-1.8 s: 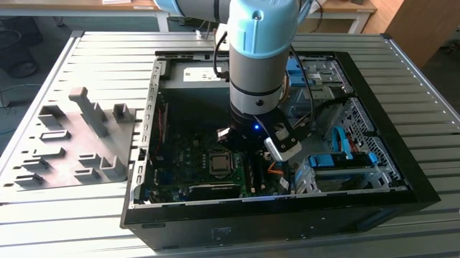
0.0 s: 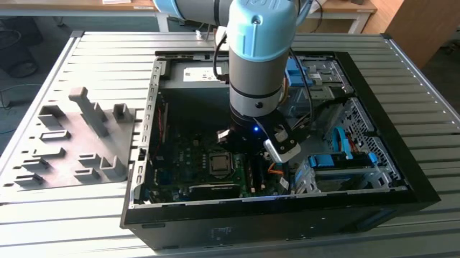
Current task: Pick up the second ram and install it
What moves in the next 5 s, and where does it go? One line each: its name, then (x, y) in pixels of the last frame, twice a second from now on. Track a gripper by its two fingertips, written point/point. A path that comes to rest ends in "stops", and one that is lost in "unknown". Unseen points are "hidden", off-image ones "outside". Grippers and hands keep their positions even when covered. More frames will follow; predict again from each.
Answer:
gripper: (252, 159)/(250, 160) (252, 160)/(250, 160) (252, 160)/(250, 160) (253, 160)/(248, 160) (254, 158)/(248, 159) (255, 153)/(249, 153) (254, 147)/(253, 147) stops

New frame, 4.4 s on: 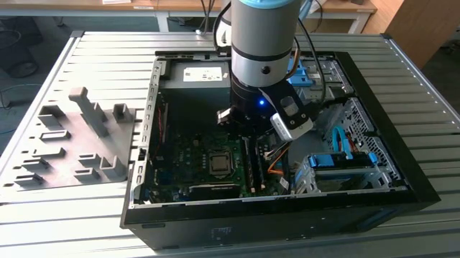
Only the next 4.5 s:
gripper: (254, 145)/(253, 145) (254, 145)/(253, 145) (253, 142)/(253, 142) (252, 139)/(252, 139) (251, 140)/(251, 140) stops

